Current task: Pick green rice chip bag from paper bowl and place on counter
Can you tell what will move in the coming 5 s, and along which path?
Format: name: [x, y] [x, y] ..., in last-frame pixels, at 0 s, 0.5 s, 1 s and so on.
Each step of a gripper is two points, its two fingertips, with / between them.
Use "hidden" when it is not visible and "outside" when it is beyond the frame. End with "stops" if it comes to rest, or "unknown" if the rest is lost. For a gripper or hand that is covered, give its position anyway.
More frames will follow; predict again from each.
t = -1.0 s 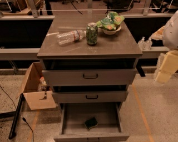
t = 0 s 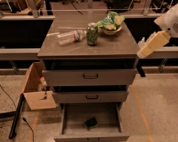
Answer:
green rice chip bag: [111, 22] [111, 22] [111, 21] [111, 21] [110, 21] [110, 21] [109, 21] [109, 21] [108, 20] [107, 20] [107, 19]
white paper bowl: [110, 29] [110, 29] [110, 29] [110, 29] [110, 29] [110, 28] [110, 28] [110, 28] [108, 27] [107, 27] [107, 26]
robot gripper with yellow fingers: [140, 56]/[140, 51] [128, 38]/[129, 35] [112, 31]/[114, 27] [110, 32]/[112, 27] [105, 30]/[107, 25] [99, 28]/[102, 22] [95, 27]/[99, 21] [95, 29]/[98, 21] [97, 27]/[99, 22] [98, 26]/[99, 22] [99, 23]/[100, 21]

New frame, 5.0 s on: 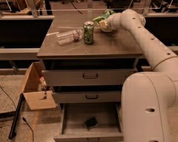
green rice chip bag: [107, 19] [106, 15] [107, 11] [117, 12] [127, 13] [122, 21] [118, 29] [113, 35] [109, 36] [110, 36] [112, 37]
robot gripper with yellow fingers: [99, 23]/[100, 21] [99, 19]/[101, 17] [100, 16]/[102, 13] [111, 17]/[112, 14] [121, 18]/[122, 15] [117, 25]/[119, 23] [114, 33]/[115, 30] [109, 39]/[111, 36] [104, 40]/[106, 37] [106, 39]/[107, 36] [110, 40]/[112, 34]

